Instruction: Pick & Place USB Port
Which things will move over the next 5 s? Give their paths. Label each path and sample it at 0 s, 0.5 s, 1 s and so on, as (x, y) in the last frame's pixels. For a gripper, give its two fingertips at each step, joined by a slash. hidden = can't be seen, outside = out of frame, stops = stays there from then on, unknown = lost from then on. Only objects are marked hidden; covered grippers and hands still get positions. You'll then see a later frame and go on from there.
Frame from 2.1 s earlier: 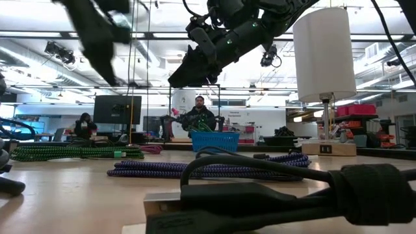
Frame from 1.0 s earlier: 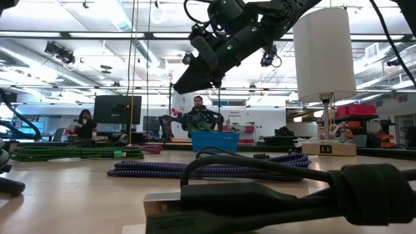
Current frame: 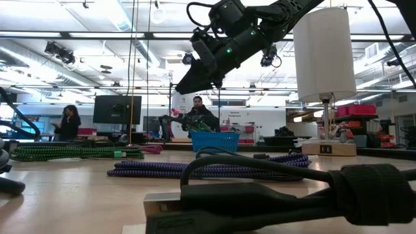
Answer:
robot's left gripper: outside outside outside outside outside outside outside (47, 80)/(47, 83) (77, 105)/(77, 108) (98, 117)/(98, 118) (95, 133)/(93, 138)

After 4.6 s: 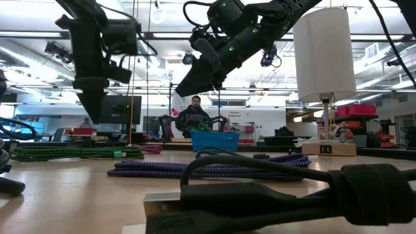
black cable: (92, 145) (92, 145) (92, 145) (75, 122) hidden hidden hidden hidden hidden hidden hidden
robot's left gripper: (97, 122)/(97, 123) (95, 134)/(92, 140) (91, 144)/(89, 147) (80, 133)/(80, 134) (40, 41)/(39, 39) outside outside outside outside outside (38, 49)/(32, 44)

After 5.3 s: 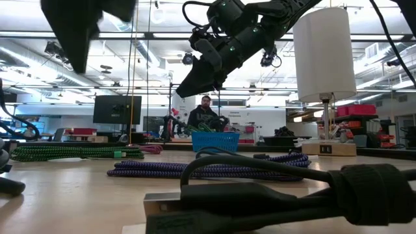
green braided cable: (77, 153) (77, 153) (77, 153) (79, 153) (86, 136) (116, 53) (124, 4) (122, 4) (123, 3) (125, 4) (147, 26)
robot's left gripper: (79, 74)/(77, 72) (55, 135)/(50, 138) (71, 142)/(67, 145) (82, 158)/(79, 162) (89, 156)/(88, 156) (124, 57)/(124, 56) outside outside outside outside outside
robot's right gripper: (178, 93)/(181, 96) (178, 93)/(181, 97) (178, 93)/(181, 97) (178, 93)/(181, 97) (178, 93)/(181, 97) (175, 89)/(178, 93) outside outside outside outside outside

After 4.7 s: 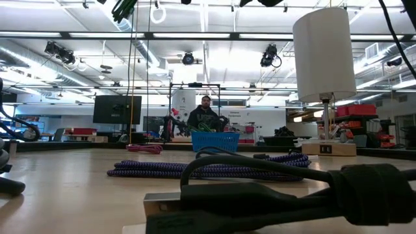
green braided cable: (125, 4) (161, 42) (196, 79) (213, 100) (216, 109) (220, 119) (217, 124) (214, 130) (212, 134) stops
robot's left gripper: outside outside (128, 6)/outside (132, 37)/(128, 29) (137, 38)/(134, 30) (138, 39)/(134, 31) (138, 39)/(134, 31) (138, 39)/(134, 31) (138, 39)/(134, 32) (138, 49)/(137, 47) (136, 79)/(136, 81)
robot's right gripper: outside (152, 8)/(152, 8) (184, 64)/(184, 64) (203, 83)/(203, 83) (209, 96)/(209, 96) (209, 109)/(209, 109) (208, 113)/(213, 113) (201, 106)/(208, 106) (195, 105)/(201, 106) (176, 103)/(181, 107) (161, 94)/(165, 100)

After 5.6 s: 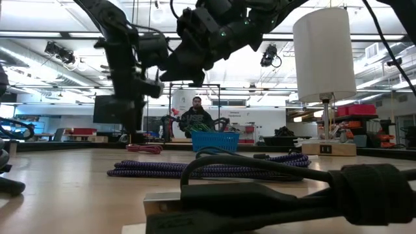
pink cable: (144, 149) (144, 149) (140, 148) (132, 73) (119, 8) (130, 4) (137, 6) (152, 17) (173, 37) (209, 83) (220, 112)
robot's left gripper: (139, 129)/(134, 134) (143, 144)/(137, 149) (143, 149)/(143, 150) (146, 88)/(146, 88) outside outside outside outside outside stops
robot's right gripper: (161, 69)/(162, 80) (162, 73)/(164, 83) (162, 72)/(163, 82) (164, 80)/(167, 88) (154, 65)/(157, 74) outside outside outside (183, 21)/(183, 21) (209, 65)/(209, 65) (216, 95)/(216, 95)

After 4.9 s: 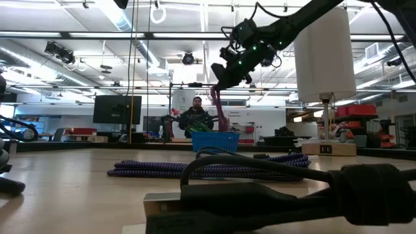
pink cable: (220, 110) (219, 120) (217, 120) (216, 121) (215, 128) (214, 135) stops
black strapped cable bundle: (3, 172) (3, 172) (3, 172) (3, 172) (3, 172) (3, 172) (3, 172) (3, 172) (4, 171) (16, 169) (30, 167)
robot's left gripper: outside outside outside outside outside outside (127, 6)/outside (82, 46)/(73, 40) outside outside outside
robot's right gripper: (215, 90)/(215, 90) (215, 107)/(215, 107) (211, 108)/(213, 108) (208, 106)/(213, 107) (202, 100)/(206, 101) (198, 103)/(202, 105) (180, 90)/(182, 96) (178, 34)/(176, 48) (185, 2)/(181, 20) (184, 6)/(181, 23) (184, 6)/(181, 23)

